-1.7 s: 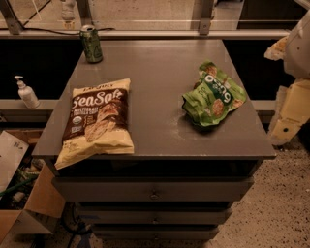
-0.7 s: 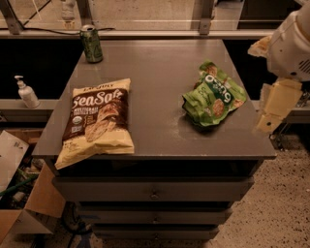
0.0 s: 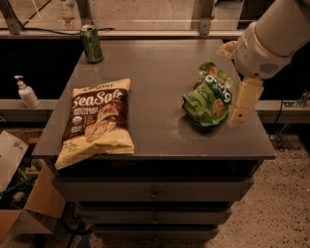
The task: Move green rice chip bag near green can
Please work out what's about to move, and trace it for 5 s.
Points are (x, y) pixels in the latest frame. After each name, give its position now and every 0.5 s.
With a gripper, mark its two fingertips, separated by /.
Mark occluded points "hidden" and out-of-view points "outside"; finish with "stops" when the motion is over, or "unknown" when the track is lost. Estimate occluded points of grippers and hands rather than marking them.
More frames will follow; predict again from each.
green rice chip bag: (213, 96) (213, 96) (213, 95) (213, 93) (204, 86) (199, 83) (194, 80) (186, 73) (170, 54) (148, 43) (133, 41)
robot gripper: (217, 52)/(232, 124) (201, 55)/(219, 123) (193, 68)/(210, 120) (191, 81)/(205, 116) (186, 80)/(199, 109) (181, 76)/(196, 105) (177, 74)/(191, 101) (171, 67)/(184, 94) (155, 50)/(169, 76) (133, 41)/(148, 65) (118, 39)/(134, 62)

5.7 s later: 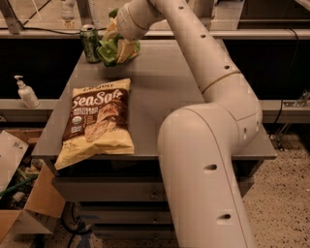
green rice chip bag: (118, 42) (122, 44) (125, 46) (125, 46) (124, 45) (121, 49) (121, 53) stops
robot gripper: (104, 41)/(119, 63) (107, 42)/(122, 64) (110, 44)/(124, 64) (110, 44)/(124, 65) (109, 43)/(123, 64) (106, 29)/(124, 67) (107, 17)/(133, 72) (114, 14)/(137, 70) (119, 7)/(138, 66) (127, 2)/(141, 62) (145, 0)/(154, 57)

